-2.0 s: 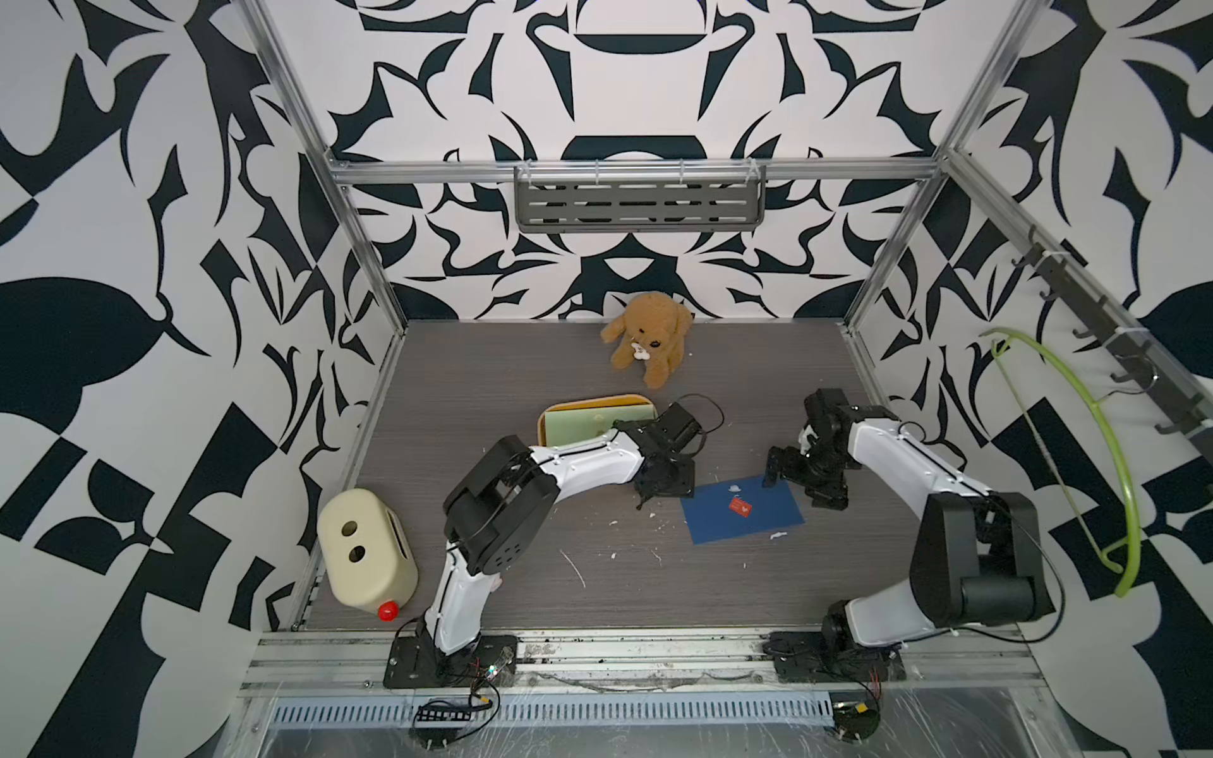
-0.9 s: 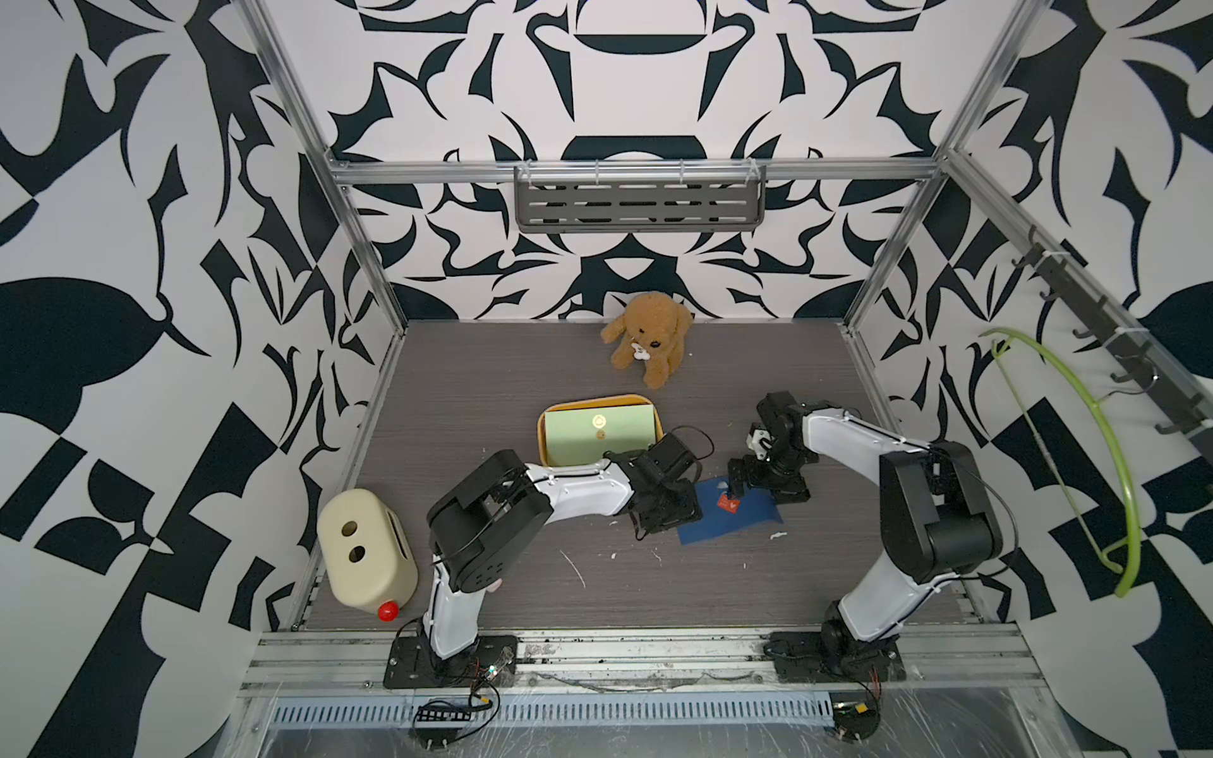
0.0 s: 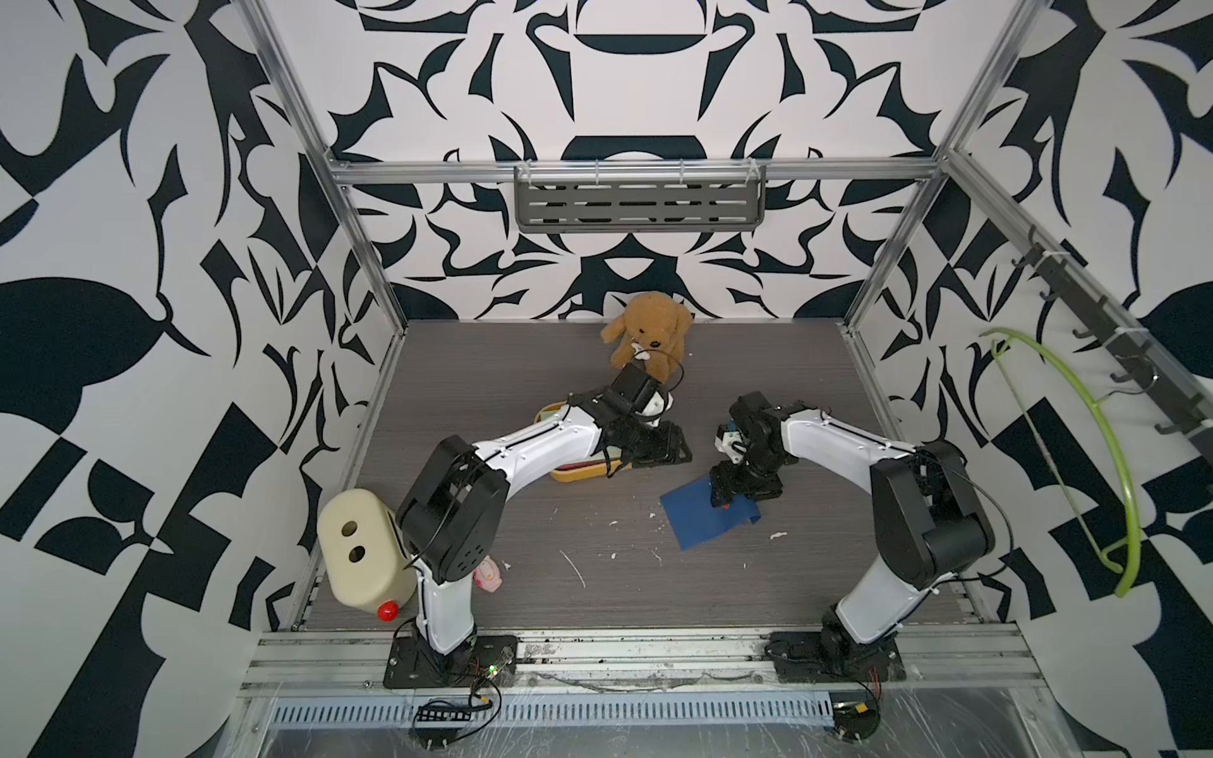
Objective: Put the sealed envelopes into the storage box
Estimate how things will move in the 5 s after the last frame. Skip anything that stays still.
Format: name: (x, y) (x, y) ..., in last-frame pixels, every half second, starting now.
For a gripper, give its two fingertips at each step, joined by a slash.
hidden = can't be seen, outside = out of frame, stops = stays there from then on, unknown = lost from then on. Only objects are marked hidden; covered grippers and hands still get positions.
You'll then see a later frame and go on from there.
blue envelope with red seal: (709, 508) (709, 504) (707, 507) (708, 510) (714, 514) (718, 506) (720, 490) (698, 454) (642, 430) (603, 426) (596, 430)
robot's left gripper: (669, 462)/(691, 460) (677, 467)/(693, 474) (690, 467)/(704, 476) (700, 472)/(712, 481) (706, 480)/(710, 483) (707, 486)/(708, 486) (707, 470)/(708, 470) (707, 426)/(708, 426) (624, 398)/(624, 399) (594, 409)/(594, 410) (595, 411)/(596, 414)
robot's right gripper: (713, 504)/(745, 502) (711, 498)/(739, 494) (710, 501)/(737, 496) (710, 502)/(737, 496) (716, 505)/(743, 500) (721, 495)/(753, 492) (766, 444)/(813, 451) (772, 441)/(818, 449) (769, 439)/(811, 446) (739, 451)/(780, 453) (730, 456)/(770, 457)

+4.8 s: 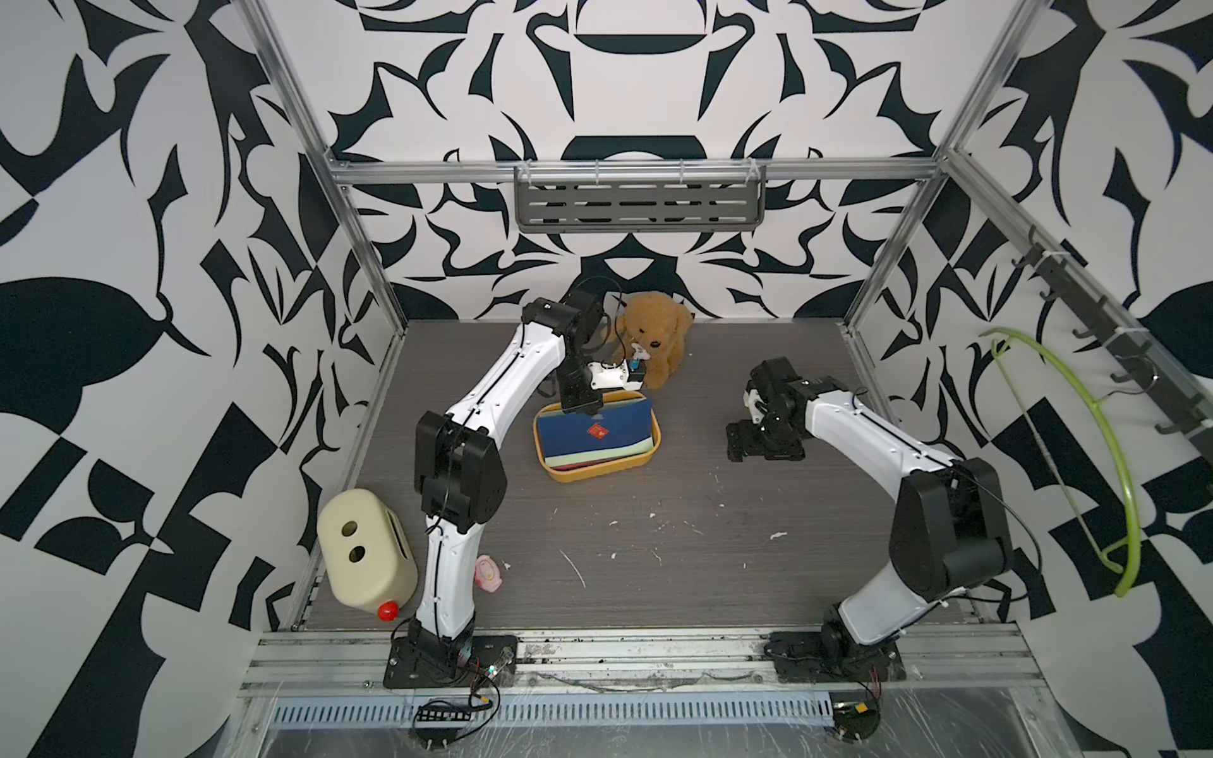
robot's left gripper: (592, 411)/(593, 412) (591, 392)/(595, 408) (554, 361)/(594, 387) (498, 435)/(546, 423) (489, 458)/(536, 437) (489, 458)/(536, 438) (490, 459)/(537, 438) (490, 459)/(537, 438) (490, 459)/(537, 439) (458, 450)/(509, 441) (427, 449)/(476, 435)
robot's right gripper: (731, 456)/(771, 457) (728, 456)/(770, 457) (732, 426)/(779, 427) (661, 405)/(704, 396) (615, 401)/(654, 389) (614, 387)/(655, 379) (623, 384)/(663, 377) (632, 394)/(671, 387) (642, 385)/(686, 377) (754, 412)/(803, 418) (780, 438)/(828, 444)

